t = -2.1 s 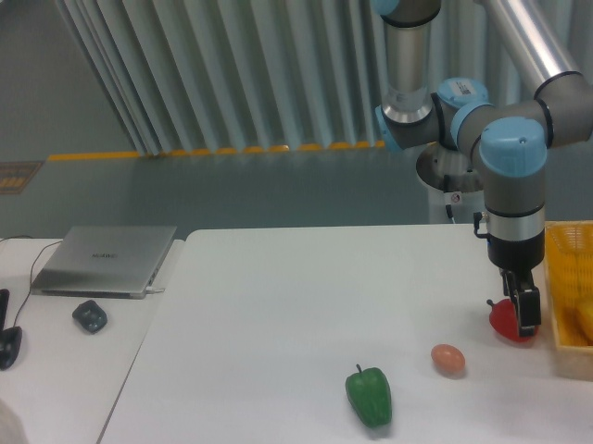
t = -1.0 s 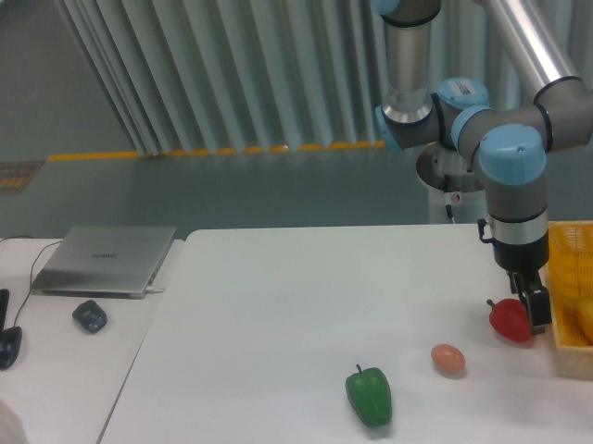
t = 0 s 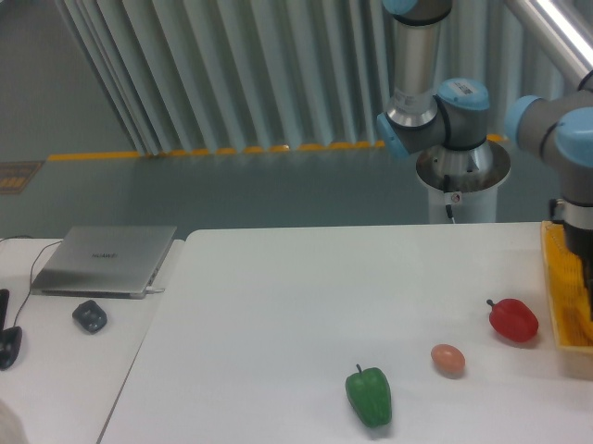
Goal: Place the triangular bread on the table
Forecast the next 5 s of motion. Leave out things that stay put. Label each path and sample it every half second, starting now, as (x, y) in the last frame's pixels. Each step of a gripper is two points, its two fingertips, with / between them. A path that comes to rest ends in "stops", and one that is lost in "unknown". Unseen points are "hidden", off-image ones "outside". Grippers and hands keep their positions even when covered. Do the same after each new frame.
gripper: outside/(590, 278) outside outside outside outside outside outside outside outside outside outside

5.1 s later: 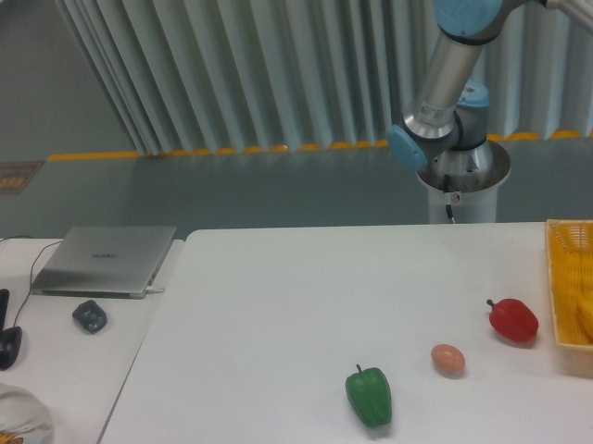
triangular bread: hidden hidden hidden (564, 297) (529, 325) (496, 355) (491, 377) (497, 387) (499, 389) stops
gripper: outside outside outside (575, 294)/(570, 288) (536, 321)/(530, 315) (501, 345)/(495, 339) (501, 366)/(493, 359) (527, 376)/(488, 343) (527, 372)/(490, 338) (540, 357)/(516, 318) (574, 342)/(556, 301)

